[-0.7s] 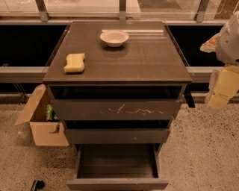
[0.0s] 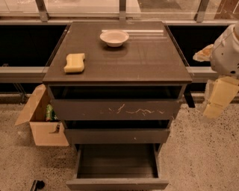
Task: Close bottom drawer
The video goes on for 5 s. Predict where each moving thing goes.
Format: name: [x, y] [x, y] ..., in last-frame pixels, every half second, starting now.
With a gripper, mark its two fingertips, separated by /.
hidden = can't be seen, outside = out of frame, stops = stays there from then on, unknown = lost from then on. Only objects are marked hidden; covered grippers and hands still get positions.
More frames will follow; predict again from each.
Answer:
white gripper with yellow fingers: [193, 57]/[206, 120] [183, 72]/[197, 134] [173, 87]/[188, 149] [162, 103]/[178, 162] [151, 122]/[167, 175] [139, 141]/[155, 187] [135, 149]/[152, 190] [133, 157]/[150, 190] [130, 174]/[143, 190] [129, 189]/[140, 190] [131, 190]/[141, 190]

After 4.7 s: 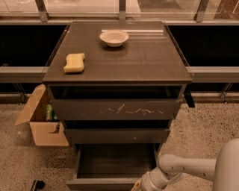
dark gray drawer: [117, 166] [117, 166] [117, 166] [117, 166] [117, 166] [117, 162] [117, 156] [117, 153] [117, 151] [117, 151] [117, 147]
white gripper with yellow fingers: [130, 190]/[141, 190] [131, 190]/[141, 190] [131, 190]/[142, 190] [131, 190]/[142, 190] [131, 190]/[141, 190] [132, 181]/[143, 190] [134, 170]/[145, 190] [135, 168]/[140, 184] [137, 165]/[139, 177] [138, 162]/[140, 176] [140, 155]/[147, 181]

